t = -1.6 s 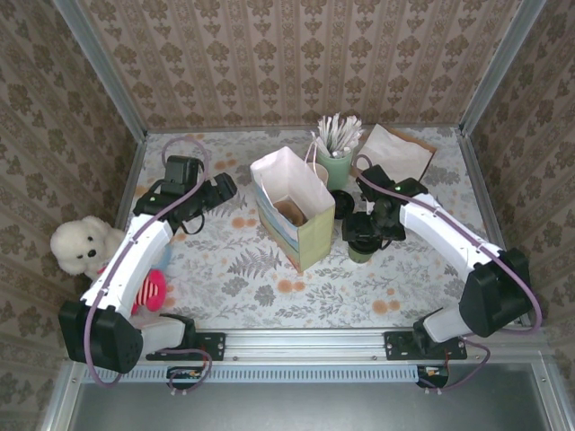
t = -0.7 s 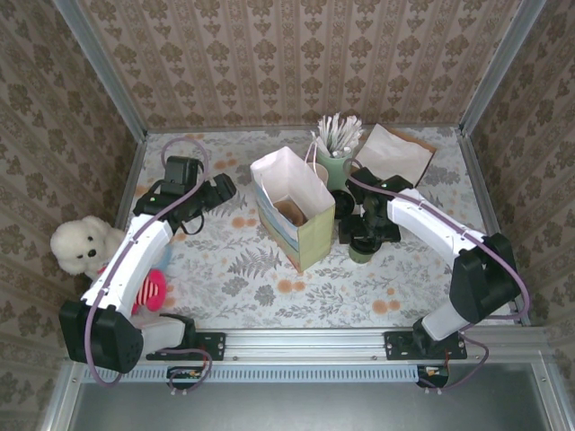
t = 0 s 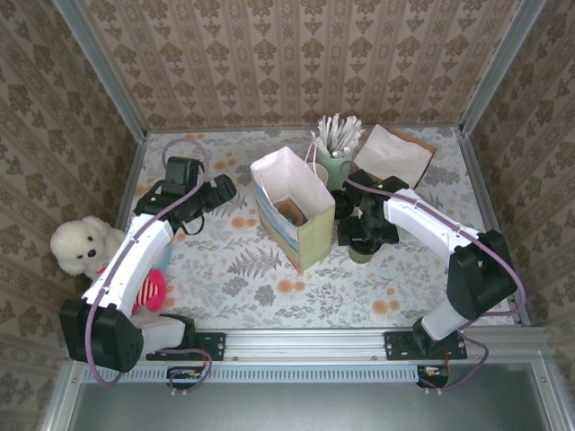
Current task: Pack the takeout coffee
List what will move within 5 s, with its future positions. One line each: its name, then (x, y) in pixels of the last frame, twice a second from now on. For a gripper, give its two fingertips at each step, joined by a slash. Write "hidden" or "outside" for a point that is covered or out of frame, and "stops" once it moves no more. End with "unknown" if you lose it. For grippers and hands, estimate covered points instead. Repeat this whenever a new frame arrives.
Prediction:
robot's left gripper: (200, 205)/(228, 189) (200, 206)/(228, 190) (200, 206)/(228, 190) (200, 206)/(228, 190) (200, 206)/(228, 190) (202, 206)/(229, 190) (201, 181)/(229, 167) (242, 179)/(267, 178) (251, 188)/(256, 188) (250, 191)/(250, 191) (251, 191)/(251, 191)
robot's right gripper: (347, 243)/(381, 242) (348, 244)/(382, 243) (348, 247)/(382, 245) (350, 247)/(384, 246) (352, 247)/(383, 246) (355, 246)/(383, 244) (366, 211)/(398, 205) (333, 180)/(366, 166) (280, 185)/(311, 168) (277, 191)/(305, 177) (279, 203)/(306, 191)

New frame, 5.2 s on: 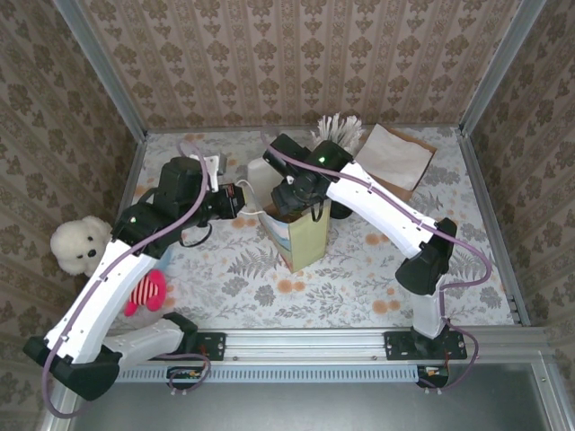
robot's left gripper: (243, 194)/(243, 194) (257, 196)/(258, 196) (244, 195)/(260, 194) (217, 163)/(248, 163) (255, 158)/(272, 171) (269, 171)/(274, 176) (272, 173)/(272, 173) (269, 170)/(274, 174) (271, 171)/(271, 171) (272, 170)/(272, 171) (266, 167)/(266, 167)
robot's right gripper: (286, 205)/(313, 194) (280, 215)/(306, 203) (284, 223)/(309, 211) (290, 236)/(314, 222) (289, 236)/(314, 222) (289, 238)/(313, 224) (289, 241)/(313, 228) (290, 243)/(313, 230) (288, 242)/(312, 229) (276, 232)/(301, 221) (273, 230)/(297, 219)

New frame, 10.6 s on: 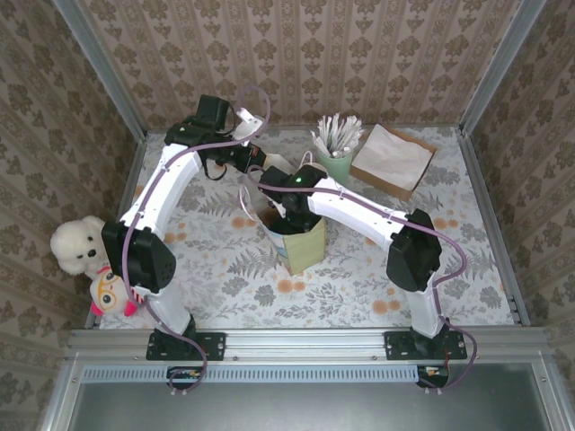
robot's right gripper: (285, 244)/(307, 232) (280, 233)/(303, 220) (285, 234)/(307, 221) (288, 239)/(310, 225) (290, 240)/(312, 226) (293, 244)/(315, 230) stops

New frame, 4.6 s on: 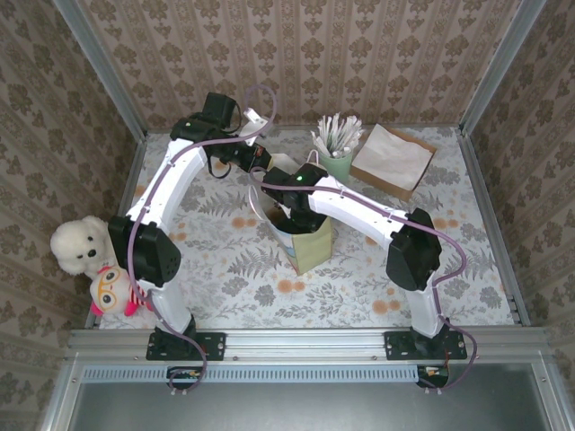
robot's right gripper: (295, 245)/(317, 231) (296, 246)/(318, 232) (297, 247)/(319, 233) (299, 250)/(322, 235) (296, 245)/(318, 231) (288, 228)/(312, 216) (290, 222)/(314, 211) (302, 239)/(326, 226) (306, 248)/(328, 234) stops

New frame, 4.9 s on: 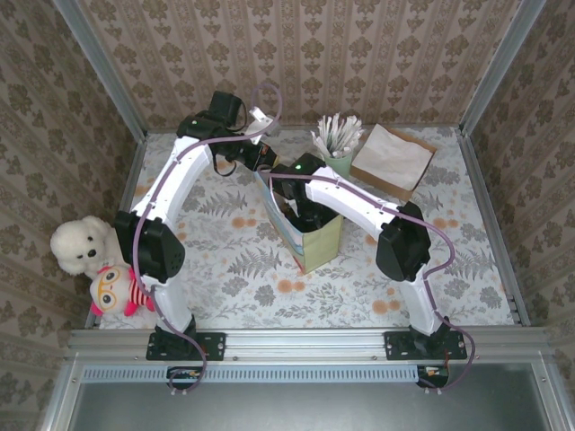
robot's left gripper: (276, 162)/(276, 162) (276, 162)/(276, 162) (276, 162)/(276, 162) (275, 162)/(275, 162) (275, 162)/(276, 162) (278, 164)/(278, 164) (277, 162)/(278, 162) (267, 150)/(278, 156) (272, 146)/(286, 183) (294, 161)/(301, 203) (298, 165)/(303, 202)
robot's right gripper: (306, 249)/(329, 235) (307, 248)/(329, 235) (307, 248)/(330, 235) (307, 245)/(330, 232) (295, 222)/(320, 209) (296, 205)/(322, 193) (299, 208)/(325, 195) (325, 197)/(352, 184) (325, 199)/(350, 185) (319, 203)/(344, 190) (313, 202)/(336, 190)

